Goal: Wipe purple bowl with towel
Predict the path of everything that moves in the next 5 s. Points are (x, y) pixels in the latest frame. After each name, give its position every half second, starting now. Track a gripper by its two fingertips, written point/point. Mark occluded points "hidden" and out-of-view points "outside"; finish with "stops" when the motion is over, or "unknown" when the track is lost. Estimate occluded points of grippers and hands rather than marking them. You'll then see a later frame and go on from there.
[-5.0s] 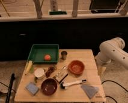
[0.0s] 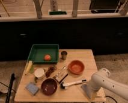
grey towel: (90, 91) (90, 91) (90, 91) (90, 91) (90, 91) (89, 90) (89, 89) (88, 87) (87, 86) (87, 85) (86, 84)
robot's right gripper: (92, 100)/(87, 84) (92, 100)/(87, 84) (92, 99)/(87, 84) (92, 100)/(87, 85) (93, 101)/(88, 87) (91, 96)/(89, 91) (91, 94)/(91, 93) (88, 91)/(88, 90) (86, 89)/(86, 88) (87, 88)/(87, 87) (87, 86)/(86, 85)

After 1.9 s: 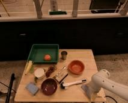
grey towel: (90, 91) (90, 90) (89, 89) (88, 88) (87, 87) (87, 85) (86, 84) (83, 84) (80, 84) (77, 85) (73, 85)
robot's right gripper: (93, 102)/(87, 86) (91, 98)/(89, 90) (91, 95)/(91, 94) (88, 92)/(88, 91) (87, 89)/(86, 88) (87, 88)/(87, 87) (87, 87)/(86, 86) (86, 85)/(85, 84) (84, 84)/(84, 83) (82, 82)/(81, 81) (80, 81)/(79, 80)

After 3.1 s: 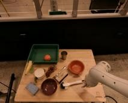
grey towel: (86, 84) (83, 84) (79, 84) (76, 85) (73, 85) (69, 85) (66, 85) (63, 85) (59, 85) (56, 85) (53, 86)
robot's right gripper: (87, 86)/(86, 85) (86, 85)/(85, 84) (84, 83)/(83, 83) (82, 82)/(81, 81) (80, 81)/(79, 80) (76, 80)/(75, 79) (71, 80)/(71, 79) (67, 81)/(66, 80) (63, 82)/(62, 82) (59, 84)/(58, 83) (55, 85)/(54, 84)

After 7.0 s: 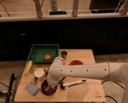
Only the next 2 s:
grey towel: (49, 87) (46, 87) (44, 87) (43, 92) (48, 94)
robot's right gripper: (51, 87)/(50, 87) (51, 87)/(50, 86) (45, 88)/(44, 87) (44, 94)/(43, 93) (50, 95)/(49, 94)

